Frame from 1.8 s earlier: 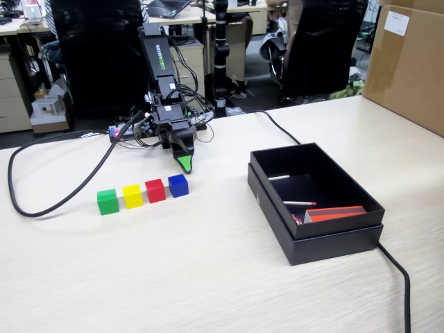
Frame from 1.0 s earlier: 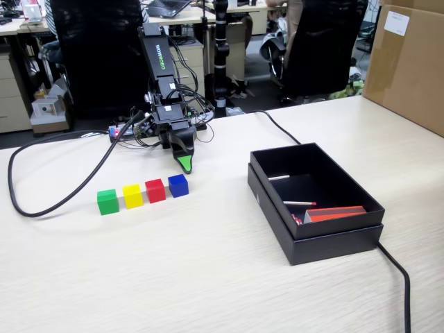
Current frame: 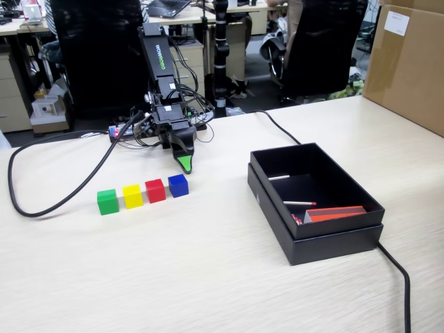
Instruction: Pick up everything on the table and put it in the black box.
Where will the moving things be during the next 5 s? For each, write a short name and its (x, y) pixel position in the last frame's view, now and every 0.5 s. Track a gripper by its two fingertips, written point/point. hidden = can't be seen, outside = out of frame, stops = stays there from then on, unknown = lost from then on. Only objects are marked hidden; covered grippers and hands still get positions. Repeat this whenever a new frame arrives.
green cube: (108, 202) (108, 202) (108, 202) (108, 202) (108, 202) (108, 202) (108, 202) (108, 202) (161, 163) (230, 153) (287, 182)
robot gripper: (188, 173)/(188, 170) (188, 172)/(190, 162) (185, 157)/(189, 151) (161, 122)/(167, 122) (113, 155)/(108, 169) (111, 171)/(106, 189) (110, 187)/(105, 209) (107, 196)/(102, 218) (154, 168)/(157, 176) (222, 162)/(234, 164) (281, 187)/(299, 189)

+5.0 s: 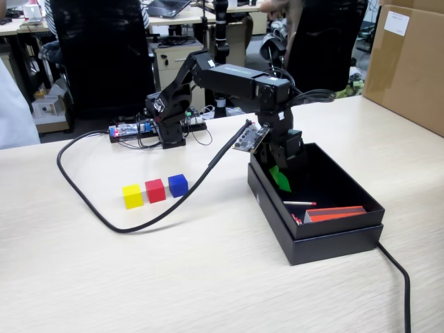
green cube: (287, 182) (291, 191) stops
yellow cube: (132, 196) (132, 196) (132, 196) (132, 196) (128, 195) (165, 182) (275, 156) (297, 175) (308, 181) stops
robot gripper: (281, 187)/(299, 189) (250, 128)/(273, 115) (186, 153)/(196, 159) (142, 176)/(144, 193) (129, 188)/(131, 205) (164, 179)/(171, 192) (269, 152)/(287, 162) (287, 167)/(308, 173) (280, 161)/(310, 161) (211, 143)/(231, 141) (175, 156)/(186, 163)

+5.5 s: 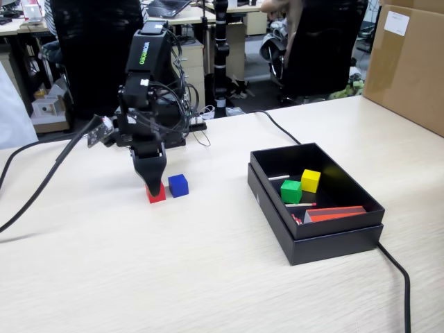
red cube: (155, 191) (154, 189) (192, 149) (272, 160) (284, 176) stops
blue cube: (178, 186) (178, 186) (178, 186) (178, 186) (178, 186) (178, 186) (178, 186) (178, 186) (178, 186) (223, 174) (280, 158)
robot gripper: (151, 178)/(155, 196) (151, 187)/(153, 201) (185, 151)/(196, 158) (264, 159)/(283, 165) (276, 172)/(303, 180) (227, 165)/(248, 176) (179, 157)/(190, 172) (175, 173)/(186, 189) (175, 183)/(182, 197) (218, 171)/(230, 183) (272, 155)/(290, 164)

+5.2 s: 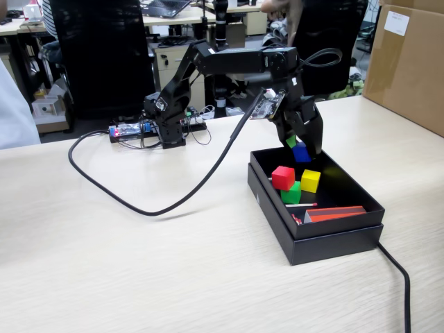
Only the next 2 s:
blue cube: (302, 152) (309, 167) stops
robot gripper: (293, 148)/(314, 156) (296, 162)/(331, 161) (226, 110)/(251, 95) (190, 145)/(201, 139) (177, 168)/(180, 157)

